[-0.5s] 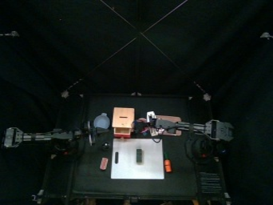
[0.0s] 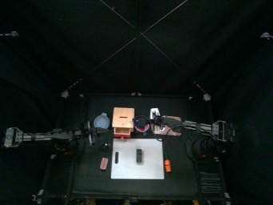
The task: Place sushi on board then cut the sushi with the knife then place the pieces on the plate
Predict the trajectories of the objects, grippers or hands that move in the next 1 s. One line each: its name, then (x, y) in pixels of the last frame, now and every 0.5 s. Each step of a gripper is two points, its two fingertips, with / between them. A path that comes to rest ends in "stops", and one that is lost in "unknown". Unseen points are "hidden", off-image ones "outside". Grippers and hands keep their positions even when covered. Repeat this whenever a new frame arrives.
red plastic knife: (145, 127) (148, 128) (143, 137)
robot's left gripper: (108, 131)/(108, 131) (108, 131)/(108, 131) (112, 137)/(112, 142)
robot's right gripper: (150, 121)/(150, 119) (156, 128)/(156, 127) (150, 138)/(150, 137)

